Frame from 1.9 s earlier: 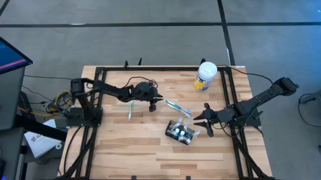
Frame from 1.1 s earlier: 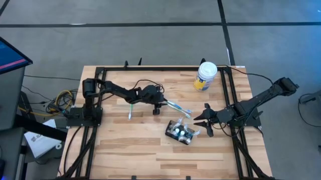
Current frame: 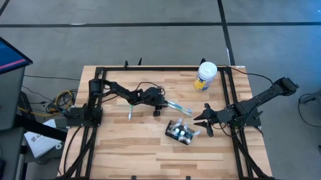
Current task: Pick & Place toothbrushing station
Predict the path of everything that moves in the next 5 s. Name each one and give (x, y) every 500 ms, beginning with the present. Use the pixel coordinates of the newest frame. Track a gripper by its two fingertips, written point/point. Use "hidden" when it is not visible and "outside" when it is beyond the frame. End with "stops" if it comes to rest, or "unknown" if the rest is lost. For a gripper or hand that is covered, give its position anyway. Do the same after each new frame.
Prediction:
green and white toothbrush: (180, 110) (180, 110) (179, 113) (170, 111) (174, 114) (178, 119) stops
blue and white toothbrush: (180, 107) (179, 100) stops
clear plastic wrapper: (180, 110) (180, 110) (179, 113) (169, 109) (170, 109) (173, 108) (173, 108) (173, 108) (172, 109) (171, 111) (170, 116)
robot's left gripper: (167, 104)/(166, 107) (166, 108)/(166, 109) (166, 106)/(166, 106) (164, 96)/(164, 96) (164, 95)/(164, 95) (165, 97)/(165, 97) (165, 97)/(165, 97) (163, 94)/(163, 94) (161, 97)/(161, 97) (159, 101)/(159, 101) (158, 107)/(158, 107)
robot's right gripper: (194, 123)/(194, 120) (194, 123)/(194, 120) (194, 123)/(194, 120) (193, 122)/(193, 119) (193, 120)/(193, 116) (193, 120)/(193, 117) (197, 124)/(198, 121) (199, 132)/(199, 129) (196, 134)/(197, 131) (195, 133)/(195, 130) (194, 131)/(194, 128)

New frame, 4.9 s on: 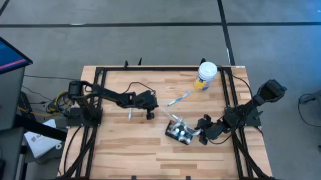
green and white toothbrush: (179, 121) (172, 121) (168, 120) (168, 120) (168, 120) (168, 120) (168, 120) (169, 120) (169, 120) (168, 119) (167, 112)
robot's left gripper: (158, 106)/(158, 106) (159, 109)/(159, 109) (159, 108)/(159, 108) (161, 105)/(161, 105) (160, 100)/(161, 106) (162, 115)/(161, 121) (162, 115)/(161, 120) (161, 115)/(160, 120) (160, 117)/(160, 119) (160, 116)/(160, 117) (157, 111)/(157, 111)
robot's right gripper: (194, 131)/(195, 129) (192, 130)/(192, 129) (193, 129)/(193, 129) (193, 127)/(193, 127) (192, 127)/(192, 127) stops

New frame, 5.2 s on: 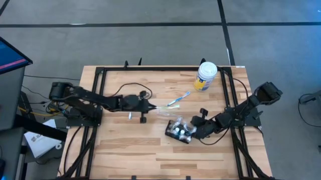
green and white toothbrush: (167, 107) (167, 106) (167, 104) (167, 102) (170, 103) (173, 104) (175, 105) (182, 107) (182, 106) (183, 106) (190, 107)
robot's left gripper: (156, 107)/(156, 108) (156, 102)/(156, 102) (157, 101)/(157, 102) (160, 104)/(160, 104) (168, 107)/(168, 107) (168, 107)/(168, 108) (168, 107)/(168, 108) (174, 108)/(174, 109) stops
robot's right gripper: (191, 122)/(191, 122) (191, 112)/(191, 112) (187, 109)/(187, 109) (186, 109)/(186, 109) (185, 110)/(185, 110) (182, 107)/(183, 103) (181, 108)/(181, 102) (181, 107)/(181, 102) (181, 106)/(181, 104) (181, 106)/(181, 106) (188, 106)/(188, 106)

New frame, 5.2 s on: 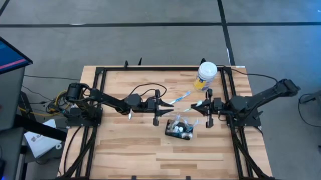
green and white toothbrush: (193, 107) (193, 112) (192, 117) (192, 123) (190, 124) (193, 120) (193, 124) (192, 125) stops
robot's right gripper: (191, 106)/(191, 106) (193, 110)/(193, 110) (191, 116)/(192, 116) (189, 121)/(189, 120) (188, 122)/(188, 122) (191, 117)/(191, 117) (192, 122)/(192, 121) (189, 124)/(189, 124) (190, 129)/(190, 127) (190, 128)/(190, 126) (194, 123)/(194, 121)

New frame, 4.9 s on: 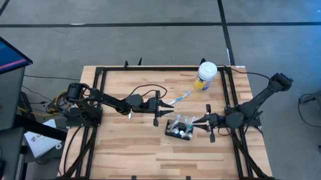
robot's left gripper: (174, 108)/(174, 111) (172, 102)/(173, 104) (167, 95)/(168, 97) (168, 100)/(168, 103) (167, 101)/(168, 106) (167, 103)/(168, 108) (168, 104)/(169, 107) (167, 104)/(167, 104) (165, 99)/(165, 99) (164, 93)/(164, 93) (164, 90)/(164, 90)
robot's right gripper: (192, 125)/(192, 123) (196, 111)/(196, 109) (194, 104)/(195, 103) (194, 104)/(195, 102) (193, 106)/(193, 104) stops

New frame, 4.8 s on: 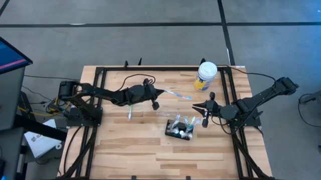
blue and white toothbrush: (178, 94) (178, 91) (177, 88) (171, 92) (167, 96) (167, 98) (165, 102) (162, 109) (161, 112) (159, 112) (158, 112)
robot's left gripper: (164, 91)/(164, 91) (163, 86)/(163, 86) (160, 81)/(160, 81) (161, 80)/(161, 80) (161, 81)/(161, 81) (161, 82)/(161, 82) (162, 86)/(162, 86) (162, 92)/(162, 92) (162, 94)/(162, 94) stops
robot's right gripper: (192, 107)/(193, 105) (192, 107)/(193, 105) (192, 106)/(193, 105) (191, 101)/(191, 99) (182, 103)/(183, 101) (175, 101)/(175, 100) (173, 110)/(173, 109) (167, 116)/(166, 113) (164, 117)/(164, 116) (161, 120)/(160, 119) (158, 116)/(157, 115)

